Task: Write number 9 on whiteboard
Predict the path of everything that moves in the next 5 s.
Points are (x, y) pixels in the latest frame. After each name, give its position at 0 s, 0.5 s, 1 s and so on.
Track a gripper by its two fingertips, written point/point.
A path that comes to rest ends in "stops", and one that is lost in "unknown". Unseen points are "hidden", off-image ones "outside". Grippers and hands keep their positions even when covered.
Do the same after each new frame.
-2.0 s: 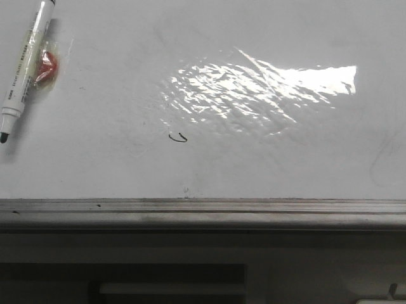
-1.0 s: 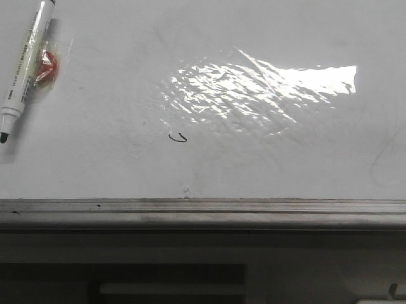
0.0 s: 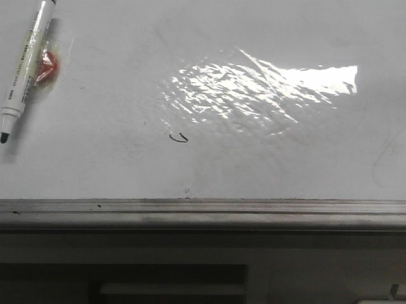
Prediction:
white marker with taped red magnet: (29, 68) (29, 68) (31, 68) (54, 106) (115, 182) (166, 208) (176, 197) (185, 174) hidden hidden (293, 3)
left gripper: outside outside (61, 98)/(13, 111) (63, 150)/(32, 144) (90, 255)/(68, 218) (117, 300)/(103, 242) (130, 291)/(114, 227) (138, 275)/(122, 209) outside outside outside
right gripper: outside outside outside outside outside outside (233, 206)/(251, 115) (142, 174)/(182, 133) outside outside outside

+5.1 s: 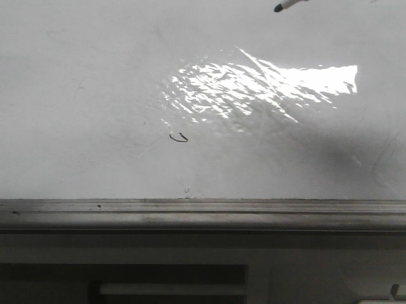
white marker with taped red magnet: (293, 3) (324, 6) (344, 8) (332, 18) (344, 13) (358, 23) (381, 146) (361, 108) (311, 16) (260, 98) (242, 88)
left gripper: outside outside outside outside outside outside outside outside (81, 73)/(44, 38) (183, 195)/(176, 130) (196, 187)/(177, 127)
right gripper: outside outside outside (324, 8)/(349, 1) (338, 3)/(362, 0) (350, 8)/(375, 4) (360, 130)/(388, 123) (343, 93)/(372, 87) (298, 3)/(330, 0) (219, 90)/(260, 67) (189, 77)/(234, 59)

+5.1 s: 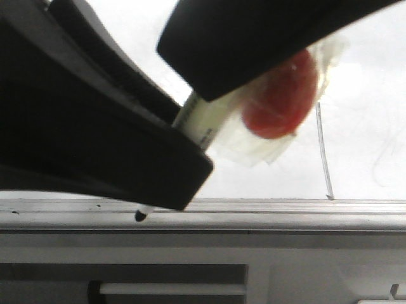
white marker with taped red magnet: (238, 85) (233, 101) (231, 94) (216, 75) (163, 30) (175, 55) (171, 43) (171, 47) stops
left gripper: (199, 185)/(178, 127) (190, 220)/(168, 149) (190, 219)/(166, 152) (184, 190)/(160, 136) (168, 79)/(143, 64) (180, 85)/(154, 86) (176, 68)/(141, 69) (181, 39)/(101, 44) outside outside outside
right gripper: (183, 75)/(228, 57) (168, 92)/(219, 73) outside outside outside outside outside outside outside outside outside

